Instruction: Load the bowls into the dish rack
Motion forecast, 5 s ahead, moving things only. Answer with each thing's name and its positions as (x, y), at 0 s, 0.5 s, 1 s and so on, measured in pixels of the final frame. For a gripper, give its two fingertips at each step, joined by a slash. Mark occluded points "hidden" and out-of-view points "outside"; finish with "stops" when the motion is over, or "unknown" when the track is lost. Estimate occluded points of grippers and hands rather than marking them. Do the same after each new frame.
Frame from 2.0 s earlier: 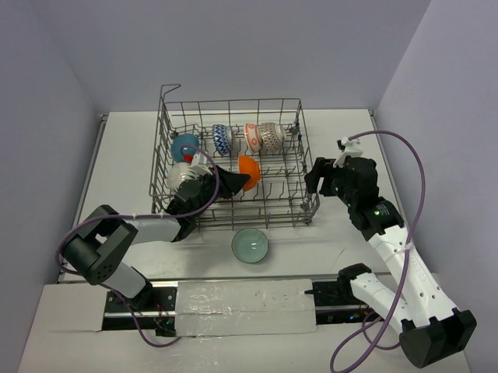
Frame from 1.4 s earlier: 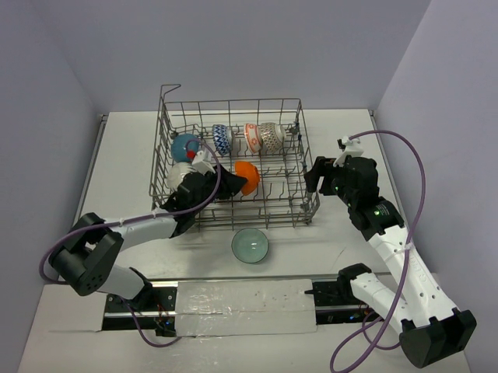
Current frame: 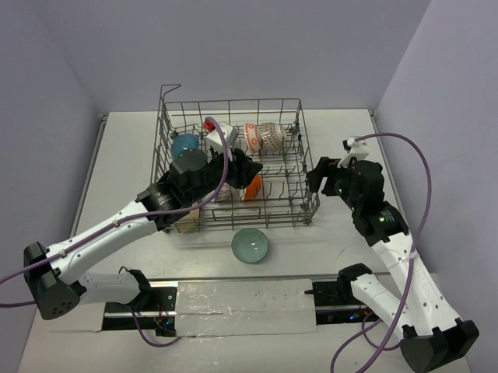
pale green bowl: (250, 246) hidden hidden (250, 246) (250, 246) (247, 231) (245, 217) (242, 202) (256, 167) (277, 167) (281, 169)
robot's left gripper: (252, 160)/(262, 165) (257, 220)/(265, 232) (254, 253)/(261, 268) (251, 261)/(258, 276) (252, 259)/(255, 264) (253, 258)/(253, 258) (256, 253)/(257, 254) (248, 221)/(248, 222) (264, 171)/(265, 171) (280, 169)/(280, 169) (283, 168)/(283, 168)
robot's right gripper: (307, 173)/(328, 173) (312, 171)/(335, 172) (313, 170)/(336, 172) (313, 170)/(336, 172) (312, 170)/(335, 172) (312, 170)/(335, 172) (314, 170)/(337, 172) (322, 169)/(346, 173) (321, 170)/(345, 174) (325, 168)/(350, 173) (326, 168)/(351, 173)

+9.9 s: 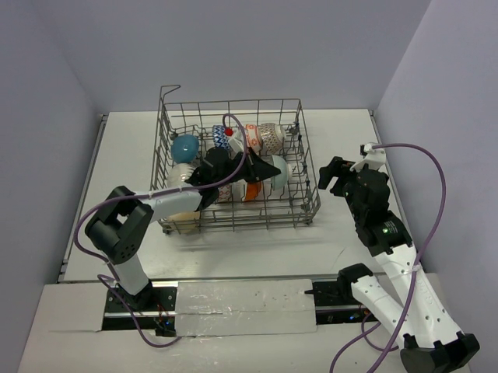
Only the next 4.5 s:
pale green bowl: (279, 173) (277, 174) (276, 177) (275, 183) stops
robot's left gripper: (279, 170)/(279, 170) (276, 171)/(276, 171) (272, 173)/(272, 173) (264, 182)/(267, 181) (259, 179)/(266, 177) (259, 144)/(277, 149) (181, 154)/(205, 154) (174, 172)/(201, 173) (167, 172)/(196, 172) (163, 170)/(192, 169)
robot's right gripper: (321, 168)/(345, 172) (320, 168)/(344, 173) (319, 169)/(343, 173) (319, 169)/(342, 173) (317, 169)/(341, 173) (313, 171)/(336, 173) (298, 175)/(323, 175) stops

